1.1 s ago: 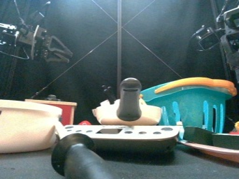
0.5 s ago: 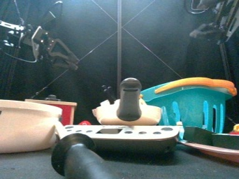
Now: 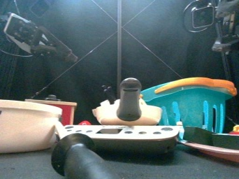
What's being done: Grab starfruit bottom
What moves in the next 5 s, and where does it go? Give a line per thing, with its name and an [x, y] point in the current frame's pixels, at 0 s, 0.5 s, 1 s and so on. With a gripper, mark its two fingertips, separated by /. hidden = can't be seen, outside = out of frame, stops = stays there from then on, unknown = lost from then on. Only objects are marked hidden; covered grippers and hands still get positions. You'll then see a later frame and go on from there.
left gripper: [75, 62]/[77, 59] [101, 70]/[109, 65] [125, 100]/[138, 92] [123, 105]/[142, 97] [121, 107]/[139, 101] [124, 109]/[143, 102] [128, 109]/[149, 103] [129, 107]/[150, 103] [130, 98]/[145, 93] [134, 90]/[140, 84] [128, 100]/[136, 92]
right gripper: [212, 49]/[217, 50] [200, 54]/[207, 47] [189, 58]/[200, 36] [189, 60]/[199, 38] [189, 62]/[198, 40] [189, 66]/[198, 45] [189, 68]/[198, 47] [190, 71]/[199, 50] [191, 73]/[199, 53] [191, 74]/[199, 54] [192, 75]/[199, 55]

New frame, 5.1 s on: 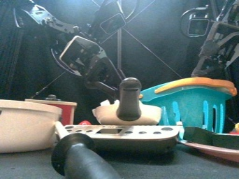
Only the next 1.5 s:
left gripper: [127, 102]/[135, 93] [126, 105]/[136, 98] [131, 105]/[140, 98] [132, 107]/[139, 101]

